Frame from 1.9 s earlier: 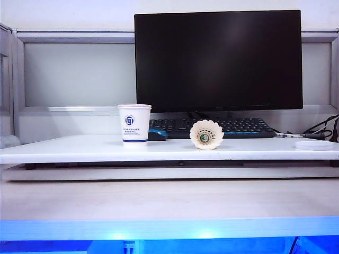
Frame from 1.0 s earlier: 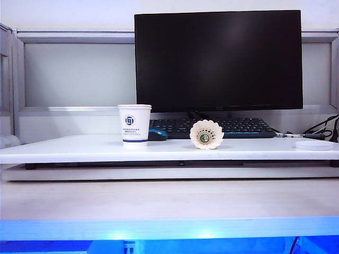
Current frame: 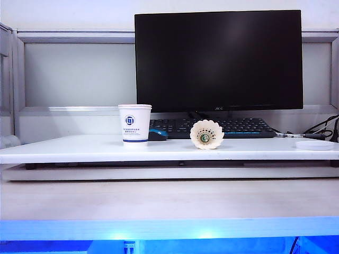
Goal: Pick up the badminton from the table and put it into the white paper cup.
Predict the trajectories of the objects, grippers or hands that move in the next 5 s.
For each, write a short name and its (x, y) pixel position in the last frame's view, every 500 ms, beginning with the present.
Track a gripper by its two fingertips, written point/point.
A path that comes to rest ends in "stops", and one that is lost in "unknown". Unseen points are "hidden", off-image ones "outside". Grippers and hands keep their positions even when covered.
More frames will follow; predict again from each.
white badminton shuttlecock: (207, 134) (207, 134) (207, 134) (207, 134) (207, 134) (207, 131) (205, 123) (199, 109) (187, 80) (166, 56) (144, 44)
robot's right gripper: outside (303, 14)/outside (207, 110)/(242, 125) (203, 132)/(237, 145) (209, 135)/(230, 143) (217, 133)/(219, 134) (216, 130)/(218, 131) (208, 114)/(209, 115) (201, 92)/(203, 93) (177, 62)/(178, 63) (155, 52)/(156, 53)

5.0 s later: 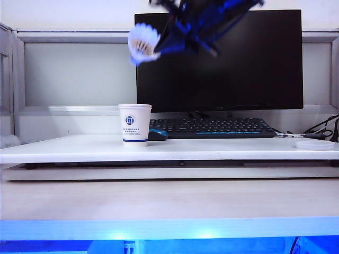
white badminton shuttlecock: (144, 44) (138, 77) (138, 117) stops
robot's right gripper: (155, 53)/(156, 54) (147, 82)/(148, 82) (140, 79)/(156, 90) (158, 29)/(183, 42) outside outside outside outside outside outside outside

